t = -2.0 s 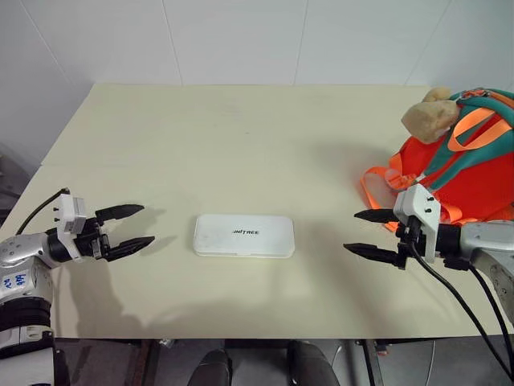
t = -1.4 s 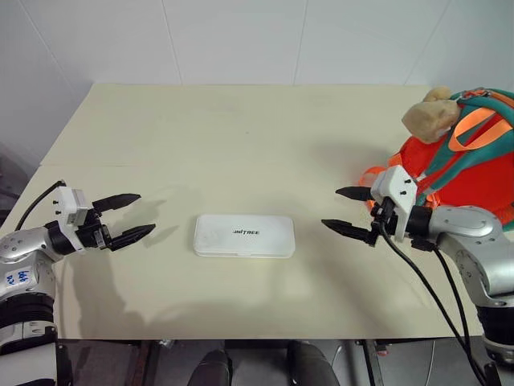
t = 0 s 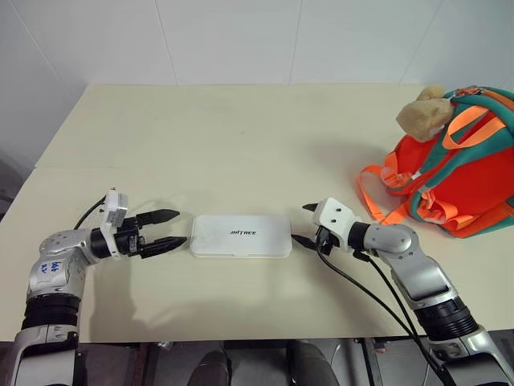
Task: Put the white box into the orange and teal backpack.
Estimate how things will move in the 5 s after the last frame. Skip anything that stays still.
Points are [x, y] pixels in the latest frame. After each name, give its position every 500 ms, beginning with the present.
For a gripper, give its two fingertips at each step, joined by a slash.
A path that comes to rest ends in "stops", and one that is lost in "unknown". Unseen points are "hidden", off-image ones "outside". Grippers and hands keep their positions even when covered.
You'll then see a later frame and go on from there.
white box: [243, 236] [239, 236] [234, 236] [233, 235] [233, 234] [233, 233] [234, 229] [233, 215] [232, 193] [231, 179] [243, 187]
left gripper: [180, 213]/[187, 239] [184, 223]/[190, 238] [184, 230]/[190, 235] [191, 230]/[196, 232] [198, 231]/[203, 228] [206, 232]/[210, 231] [206, 226]/[210, 223] [204, 213]/[208, 209] [201, 196]/[203, 193] [199, 186]/[201, 182] [210, 192]/[213, 189]
right gripper: [302, 207]/[291, 236] [298, 207]/[288, 236] [294, 207]/[284, 236] [294, 206]/[284, 236] [294, 206]/[284, 236] [294, 206]/[284, 236] [295, 205]/[285, 235] [315, 198]/[300, 224] [349, 186]/[324, 207] [410, 177]/[373, 190] [463, 179]/[422, 180]

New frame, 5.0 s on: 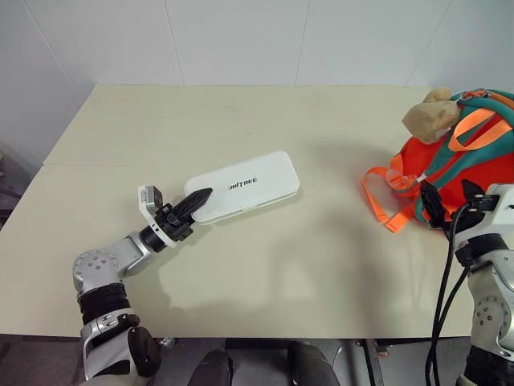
white box: [243, 187] [244, 191] [244, 191] [231, 187] [218, 183] [205, 176] [186, 174] [168, 171] [157, 164] [167, 156] [184, 155]
orange and teal backpack: [466, 165] [466, 165] [463, 159] [456, 159] [444, 158] [395, 158] [346, 182] [332, 192] stops
beige plush keychain: [430, 117] [430, 117] [423, 110] [413, 111] [397, 113] [336, 127] [282, 177] [272, 192] [276, 190] stops
left gripper: [210, 192]/[213, 189] [211, 195]/[214, 192] [211, 195]/[214, 191] [199, 191]/[202, 188] [187, 187]/[190, 184] [175, 181]/[177, 178] [155, 177]/[157, 174] [136, 171]/[137, 169] [123, 163]/[123, 162] [130, 156]/[131, 155] [145, 149]/[146, 152]
right gripper: [463, 179]/[422, 180] [451, 163]/[416, 162] [421, 153]/[405, 153] [400, 152]/[388, 152] [373, 152]/[364, 154] [319, 167]/[313, 171] [290, 227]/[289, 237] [293, 248]/[294, 259] [299, 244]/[300, 255] [292, 240]/[294, 250] [292, 239]/[293, 248]

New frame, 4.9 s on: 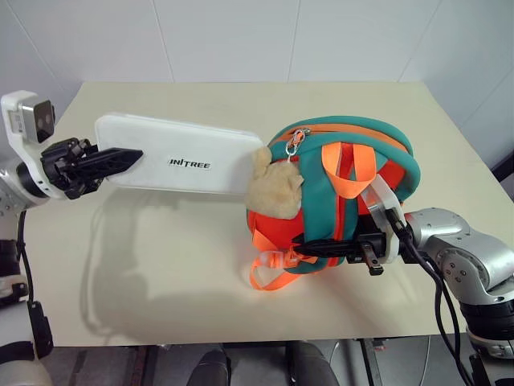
white box: [181, 155] [192, 152] [202, 149] [215, 146] [233, 152] [267, 168] hidden hidden hidden hidden hidden
orange and teal backpack: [329, 190] [331, 190] [333, 190] [336, 191] [337, 193] [335, 191] [332, 187] [325, 187] [318, 187] [318, 184] [319, 182]
beige plush keychain: [274, 187] [276, 188] [278, 189] [283, 191] [283, 199] [275, 196] [267, 187] [251, 187] [235, 187] [237, 168] [237, 154]
left gripper: [143, 150]/[144, 153] [154, 142]/[155, 147] [164, 134]/[167, 142] [178, 124]/[181, 137] [200, 127]/[203, 145] [248, 146]/[251, 166] [292, 170]/[292, 191] [285, 175]/[284, 202] [278, 179]/[276, 212] [237, 160]/[242, 202] [216, 151]/[224, 195]
right gripper: [292, 240]/[293, 249] [292, 237]/[293, 246] [292, 235]/[293, 244] [292, 233]/[292, 242] [293, 235]/[291, 241] [290, 233]/[288, 239] [286, 228]/[285, 236] [285, 228]/[284, 235] [284, 228]/[283, 235] [281, 225]/[281, 233] [278, 221]/[278, 229]

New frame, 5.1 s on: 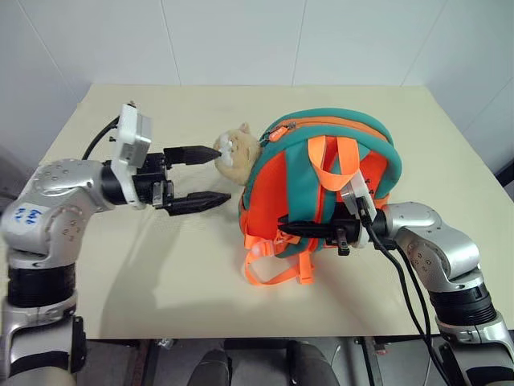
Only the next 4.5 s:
orange and teal backpack: [318, 181] [318, 179] [318, 179] [316, 179] [312, 179] [307, 182] [304, 182] [306, 183] [308, 185] [311, 187]
beige plush keychain: [238, 155] [242, 148] [250, 162] [235, 151] [206, 142] [190, 171] [194, 213] [200, 218] [207, 222] [212, 224]
left gripper: [222, 154]/[231, 195] [226, 127]/[243, 164] [245, 154]/[252, 177] [229, 141]/[237, 162] [194, 125]/[202, 150] [178, 155]/[185, 177] [187, 197]/[190, 216] [188, 188]/[191, 213] [188, 178]/[193, 209] [179, 170]/[185, 204]
right gripper: [278, 220]/[277, 228] [275, 218]/[275, 225] [275, 218]/[275, 225] [274, 218]/[274, 225] [274, 219]/[273, 226] [274, 220]/[273, 228] [274, 220]/[273, 228] [294, 214]/[283, 233] [313, 209]/[292, 237] [337, 203]/[309, 239]

